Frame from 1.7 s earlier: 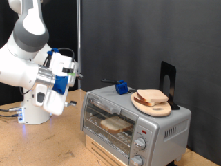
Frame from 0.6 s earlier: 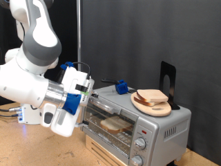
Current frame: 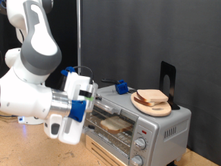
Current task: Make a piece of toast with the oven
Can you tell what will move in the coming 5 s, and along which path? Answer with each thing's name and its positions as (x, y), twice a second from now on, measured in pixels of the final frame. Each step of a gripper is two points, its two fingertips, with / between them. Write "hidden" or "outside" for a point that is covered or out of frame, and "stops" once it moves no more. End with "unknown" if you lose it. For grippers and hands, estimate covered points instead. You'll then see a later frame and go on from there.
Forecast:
gripper: (93, 126)/(100, 101) (96, 124)/(100, 99) (105, 134)/(107, 109) (110, 143)/(113, 117) (120, 162)/(124, 136) outside/(123, 150) outside/(127, 158) outside/(134, 156) outside/(139, 153) outside/(139, 154) (136, 165)/(137, 156)

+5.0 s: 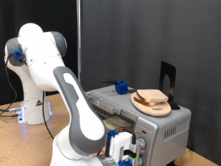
gripper: (136, 165)/(137, 156) outside/(137, 157) outside/(135, 159) (132, 163)/(133, 154) outside/(133, 149) outside/(135, 150) outside/(139, 153) outside/(140, 158) (138, 165)/(138, 163) (138, 164)/(138, 161) (138, 163)/(138, 160)

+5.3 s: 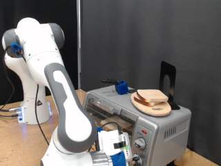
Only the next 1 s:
gripper: (138, 163)/(138, 159) (140, 165)/(137, 153) outside/(129, 144)

